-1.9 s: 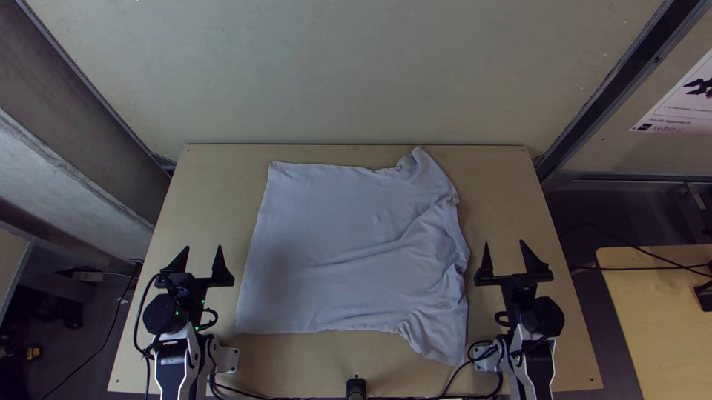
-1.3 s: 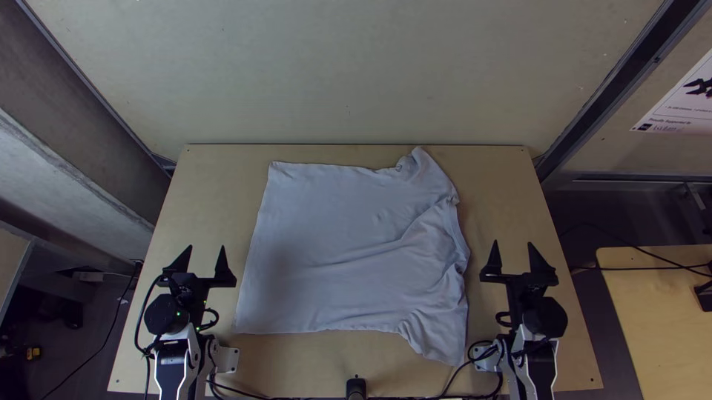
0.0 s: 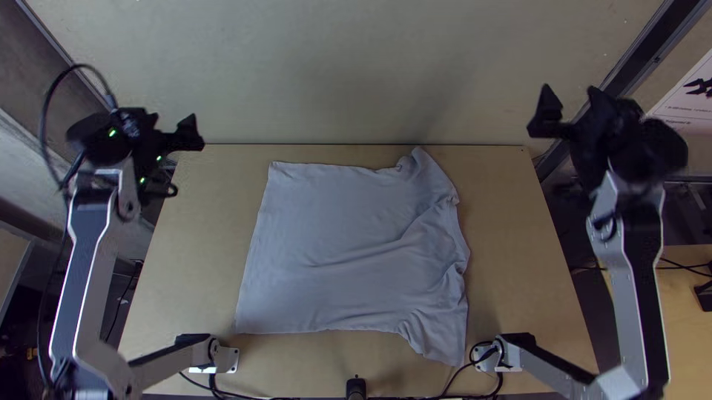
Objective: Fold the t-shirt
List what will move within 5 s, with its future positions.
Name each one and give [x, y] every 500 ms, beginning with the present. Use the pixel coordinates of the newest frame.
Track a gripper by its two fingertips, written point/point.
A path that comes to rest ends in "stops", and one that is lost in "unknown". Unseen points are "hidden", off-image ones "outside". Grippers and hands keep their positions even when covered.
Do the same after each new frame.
robot's left gripper: [154, 112]/[198, 114] [206, 124]/[240, 123] [241, 145]/[269, 145] [251, 157]/[277, 159] [258, 161]/[283, 164] [260, 160]/[286, 164] [259, 161]/[284, 164] [251, 160]/[277, 160] [242, 154]/[268, 152] [237, 151]/[264, 148] [237, 171]/[265, 168]
robot's right gripper: [538, 80]/[587, 83] [484, 90]/[520, 93] [462, 119]/[492, 123] [453, 132]/[482, 136] [445, 139]/[472, 142] [436, 157]/[461, 159] [423, 167]/[448, 167] [420, 151]/[445, 151] [419, 135]/[444, 135] [424, 155]/[449, 155] [432, 166]/[459, 166]

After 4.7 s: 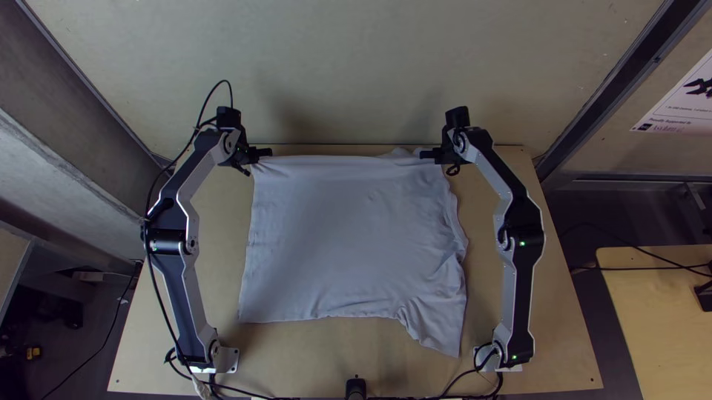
light grey t-shirt: [355, 241] [355, 249] [356, 256] stops
robot's left gripper: [236, 160]/[263, 157] [237, 175]/[265, 173] [232, 193]/[261, 191] [233, 212]/[261, 210] [229, 218]/[258, 215] [212, 224]/[244, 224] [210, 287]/[241, 294] [216, 303]/[246, 313] [220, 309]/[249, 320] [227, 307]/[255, 321] [231, 300]/[259, 313]
robot's right gripper: [427, 159]/[453, 158] [434, 177]/[462, 176] [439, 192]/[468, 191] [441, 215]/[469, 214] [457, 202]/[487, 204] [477, 221]/[512, 224] [467, 260]/[501, 263] [457, 295]/[489, 295] [454, 299]/[486, 299] [454, 311]/[486, 311] [449, 319]/[480, 317]

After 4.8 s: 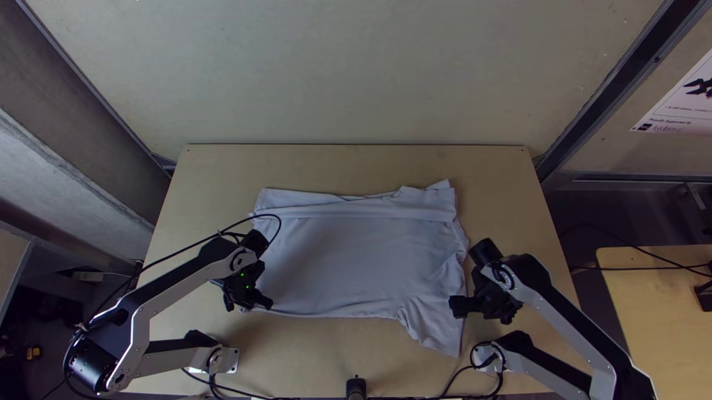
light grey t-shirt: [357, 259] [357, 258] [359, 256] [360, 246] [360, 231] [359, 224] stops
robot's left gripper: [232, 300]/[259, 313] [231, 299]/[259, 312] [229, 296]/[257, 308] [223, 284]/[253, 292] [227, 246]/[258, 253] [232, 221]/[261, 227] [240, 208]/[267, 214] [244, 206]/[270, 206] [224, 199]/[244, 188] [231, 216]/[245, 203] [254, 224]/[270, 216]
robot's right gripper: [452, 316]/[484, 316] [445, 321]/[476, 317] [437, 307]/[467, 303] [454, 287]/[486, 288] [456, 255]/[487, 257] [449, 219]/[478, 222] [440, 200]/[468, 202] [446, 195]/[473, 197] [469, 158]/[501, 162] [474, 153]/[507, 157] [467, 161]/[500, 164]

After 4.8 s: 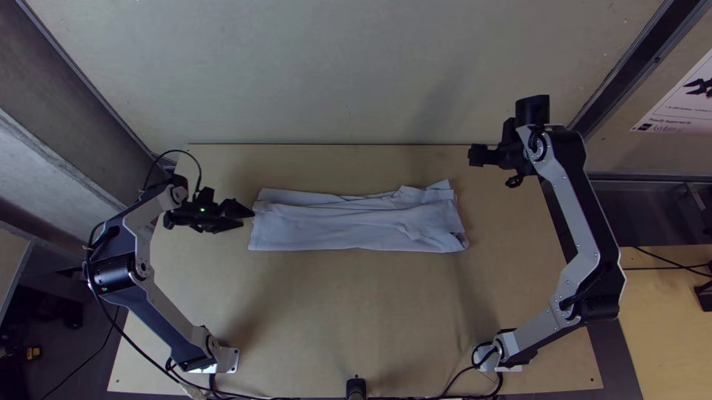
light grey t-shirt: [358, 220] [363, 220] [337, 219] [302, 218] [247, 219] [263, 218] [281, 216] [301, 216] [305, 218] stops
robot's left gripper: [240, 227]/[255, 216] [277, 218]/[296, 214] [284, 215]/[307, 212] [212, 214]/[239, 209] [146, 200]/[180, 205] [191, 182]/[223, 198] [252, 190]/[281, 204] [325, 199]/[350, 191] [318, 185]/[339, 171] [268, 158]/[297, 155] [177, 123]/[216, 125]
robot's right gripper: [470, 157]/[503, 160] [465, 168]/[499, 170] [461, 179]/[494, 181] [453, 180]/[486, 181] [454, 179]/[486, 181] [454, 178]/[486, 180] [457, 178]/[489, 181] [456, 184]/[488, 186] [454, 187]/[486, 189] [461, 164]/[495, 165] [527, 102]/[576, 102]

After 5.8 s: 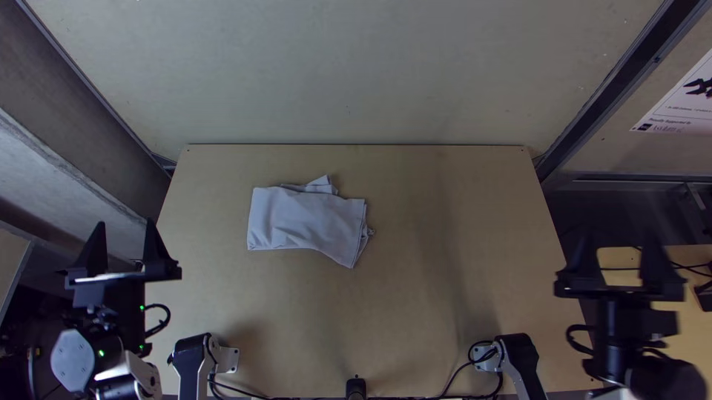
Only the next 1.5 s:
robot's left gripper: [107, 210]/[159, 206] [152, 231]/[195, 229] [182, 249]/[218, 249] unknown
robot's right gripper: [587, 217]/[651, 219] [496, 232]/[539, 229] [474, 244]/[511, 238] unknown

